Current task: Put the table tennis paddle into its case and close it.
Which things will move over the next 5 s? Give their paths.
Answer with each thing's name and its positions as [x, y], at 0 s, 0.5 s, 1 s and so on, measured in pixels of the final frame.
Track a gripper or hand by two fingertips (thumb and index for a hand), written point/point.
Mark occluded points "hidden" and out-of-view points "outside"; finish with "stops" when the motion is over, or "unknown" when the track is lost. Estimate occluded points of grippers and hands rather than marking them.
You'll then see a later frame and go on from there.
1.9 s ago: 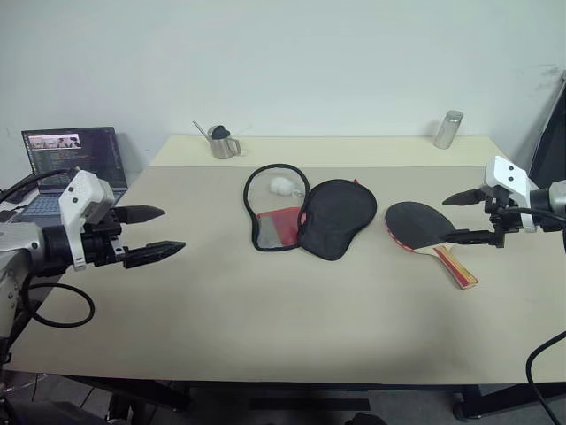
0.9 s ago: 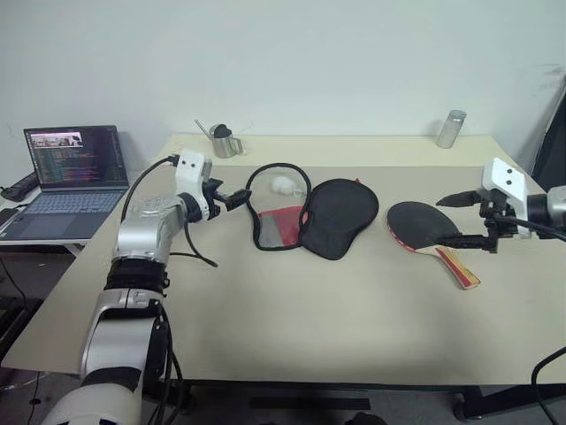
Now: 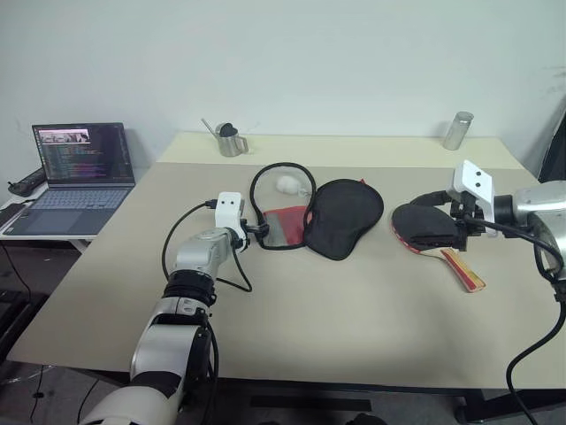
table tennis paddle: [433, 238] [433, 238] [433, 238] [434, 238] [435, 238] [435, 238] [437, 239] [437, 239] [437, 239] [434, 238] [422, 231]
black and red paddle case: [317, 211] [317, 211] [317, 211] [317, 211] [319, 212] [315, 211] [322, 208] [329, 211] [330, 212] [327, 212] [317, 214]
white VR controller: hidden hidden hidden hidden hidden hidden hidden hidden hidden [11, 316] [13, 302]
left gripper: [241, 223]/[269, 228] [241, 197]/[269, 210] [249, 206]/[274, 222] [259, 221]/[283, 230] [272, 223]/[288, 228] [279, 227]/[293, 235] [292, 225]/[307, 232] [295, 226]/[308, 234] [281, 213]/[307, 219] [282, 208]/[307, 227] [271, 207]/[296, 229]
right gripper: [409, 203]/[409, 239] [445, 207]/[432, 235] [459, 226]/[433, 246] [450, 206]/[426, 227] [448, 200]/[424, 223] [448, 199]/[424, 222] [448, 203]/[424, 227] [448, 204]/[424, 230] [457, 215]/[432, 237] [457, 244]/[429, 255] [441, 245]/[420, 250]
human hand on the left: outside outside outside outside outside outside outside outside outside [43, 332]/[27, 319] [47, 322]/[27, 307]

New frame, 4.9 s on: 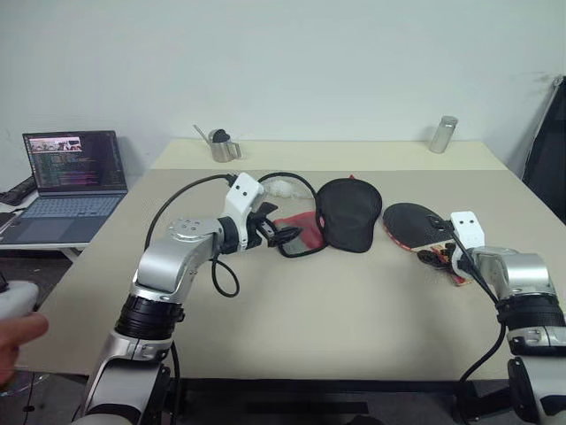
table tennis paddle: [423, 236] [419, 211] [353, 160] [333, 170] [325, 195] [326, 199] [325, 203] [332, 202] [336, 202] [340, 202] [342, 202]
black and red paddle case: [318, 214] [314, 212] [307, 211] [302, 211] [297, 211] [297, 211] [297, 211] [301, 211] [304, 211] [313, 207] [331, 204]
white plush keychain: [280, 189] [280, 186] [274, 185] [268, 185] [261, 186] [261, 186] [261, 186] [266, 186] [270, 185] [274, 185] [276, 185]
left gripper: [278, 207]/[302, 229] [246, 205]/[271, 227] [244, 205]/[270, 227] [243, 212]/[268, 233] [241, 220]/[266, 240] [236, 221]/[264, 241] [233, 221]/[262, 241] [197, 205]/[229, 212] [222, 216]/[243, 229] [256, 213]/[269, 226] [286, 189]/[303, 193]
right gripper: [441, 249]/[418, 255] [441, 228]/[424, 232] [371, 184]/[355, 186] [348, 194]/[330, 196] [337, 217]/[317, 220] [338, 220]/[317, 222] [340, 219]/[310, 222] [379, 171]/[349, 174] [367, 173]/[339, 182] [350, 184]/[324, 197] [359, 180]/[332, 193]

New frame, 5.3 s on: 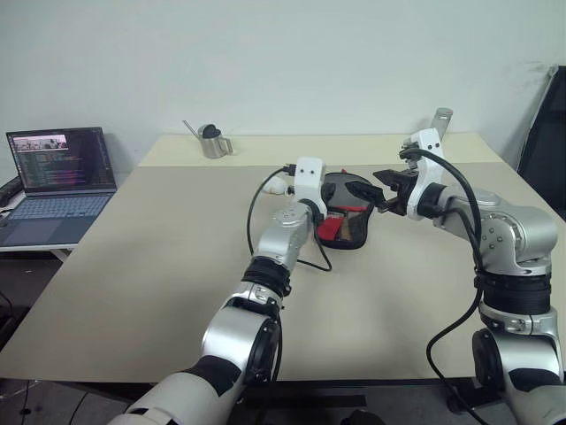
table tennis paddle: [341, 202] [337, 202] [333, 203] [323, 203] [324, 205] [331, 227] [338, 278] [338, 291] stops
black and red paddle case: [341, 208] [337, 208] [333, 209] [322, 209] [323, 212] [331, 234] [338, 286] [339, 300] stops
white plush keychain: [276, 185] [270, 186] [265, 187] [261, 188] [262, 187] [276, 193] [303, 222] [301, 229] stops
left gripper: [310, 184]/[333, 187] [283, 197]/[307, 207] [248, 211]/[272, 229] [235, 212]/[261, 234] [237, 212]/[262, 233] [242, 213]/[266, 235] [257, 213]/[278, 236] [258, 212]/[279, 236] [256, 202]/[279, 223] [263, 194]/[289, 211] [286, 218]/[313, 229]
right gripper: [372, 174]/[345, 184] [366, 191]/[355, 205] [354, 213]/[362, 234] [324, 221]/[336, 237] [337, 228]/[330, 238] [345, 258]/[341, 267] [363, 325]/[362, 332] [372, 340]/[370, 350] [369, 288]/[360, 307] [340, 226]/[326, 252] [311, 258]/[301, 282]

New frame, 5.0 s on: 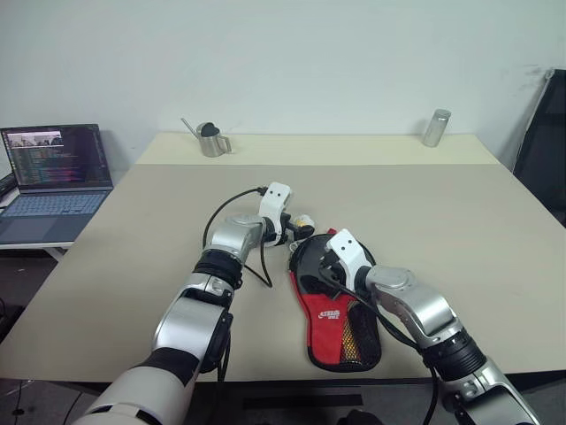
white plush keychain: [302, 228] [298, 225] [292, 222] [282, 216] [304, 205] [334, 206] [338, 216] [341, 226] [343, 231] [350, 229] [343, 228]
white VR controller: hidden hidden hidden hidden [26, 156] [58, 178] hidden hidden hidden hidden hidden
left gripper: [286, 218]/[313, 229] [286, 222]/[307, 231] [282, 219]/[299, 226] [273, 211]/[290, 220] [296, 199]/[310, 216] [329, 198]/[338, 219] [332, 204]/[341, 226] [335, 210]/[344, 233] [321, 186]/[342, 214] [313, 229]/[321, 260] [333, 254]/[347, 281]
right gripper: [311, 258]/[301, 282] [313, 260]/[302, 284] [314, 263]/[303, 287] [316, 267]/[304, 291] [316, 275]/[303, 299] [315, 278]/[302, 303] [313, 280]/[300, 306] [312, 282]/[299, 308] [319, 278]/[305, 306] [354, 247]/[341, 281] [373, 193]/[364, 228]
human hand on the left: outside outside outside outside [33, 170]/[36, 142] [65, 202]/[73, 159] outside outside outside outside outside

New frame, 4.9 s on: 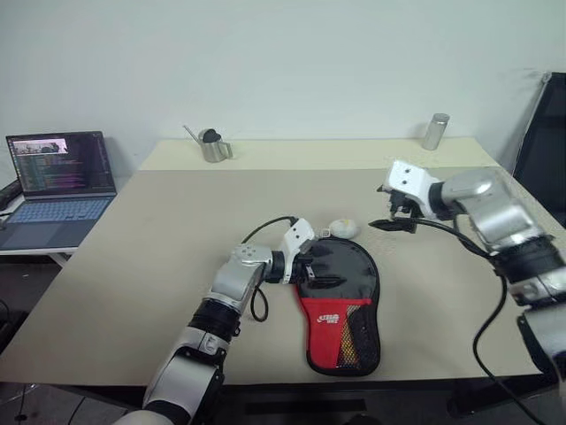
table tennis paddle: [339, 295] [339, 295] [334, 295] [334, 295] [341, 295] [347, 295] [351, 297] [351, 301] [351, 305] [353, 312] [346, 306]
black and red paddle case: [340, 304] [340, 304] [335, 303] [335, 303] [341, 303] [347, 304] [350, 306] [350, 310] [349, 314] [348, 320] [342, 314]
white plush keychain: [343, 228] [343, 228] [338, 228] hidden hidden [420, 251] [421, 292] [421, 342] [421, 390] [425, 420] [412, 382]
white VR controller: hidden [3, 194] [14, 204] [13, 214] hidden hidden hidden hidden hidden hidden hidden
left gripper: [334, 253]/[347, 281] [327, 256]/[348, 282] [319, 258]/[341, 283] [320, 258]/[341, 283] [327, 256]/[348, 281] [334, 254]/[354, 279] [338, 254]/[358, 279] [340, 254]/[360, 279] [342, 255]/[362, 280] [349, 259]/[369, 282] [339, 243]/[358, 267]
right gripper: [378, 189]/[369, 224] [352, 207]/[347, 245] [334, 208]/[335, 244] [340, 220]/[340, 239] [378, 231]/[379, 249] [417, 241]/[418, 259] [427, 282]/[432, 301] [424, 330]/[434, 351] [424, 375]/[439, 397] [432, 410]/[446, 423] [417, 370]/[430, 389]
human hand on the left: outside [2, 219]/[19, 206] [4, 227]/[28, 216] [3, 236]/[27, 226] outside outside outside outside outside outside outside

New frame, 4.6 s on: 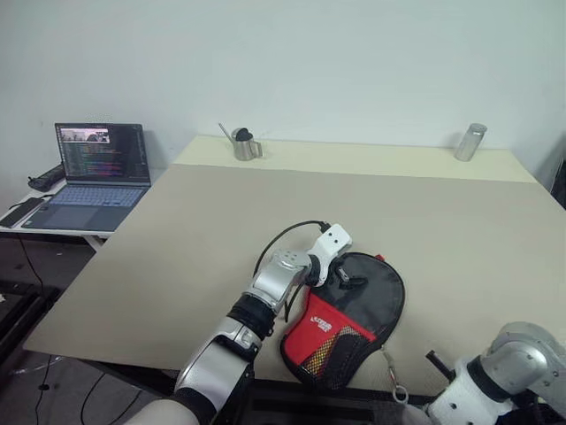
table tennis paddle: [351, 311] [345, 305] [338, 299] [336, 296] [336, 295] [335, 295] [333, 293] [324, 287] [321, 283] [328, 284] [328, 285]
black and red paddle case: [348, 319] [341, 313] [335, 308] [332, 305] [332, 304] [331, 304] [329, 302] [323, 296] [321, 292] [328, 293] [328, 293]
white plush keychain: [418, 418] [410, 373] [403, 328] [399, 307] [402, 313] [404, 319] [404, 322] [401, 322] [400, 322] [406, 324] [406, 324]
left gripper: [348, 258]/[368, 281] [337, 240]/[356, 264] [325, 222]/[343, 247] [313, 214]/[329, 241] [297, 215]/[311, 245] [282, 215]/[294, 249] [272, 216]/[283, 251] [272, 216]/[283, 250] [281, 220]/[293, 255] [323, 234]/[334, 265] [332, 243]/[346, 273]
right gripper: [425, 407]/[440, 423] [415, 360]/[428, 380] [404, 313]/[416, 336] [395, 279]/[411, 311] [386, 273]/[394, 295] [378, 267]/[378, 280] [368, 258]/[364, 265] [349, 242]/[351, 254] [344, 230]/[348, 250] [372, 215]/[373, 251] [398, 270]/[411, 314]

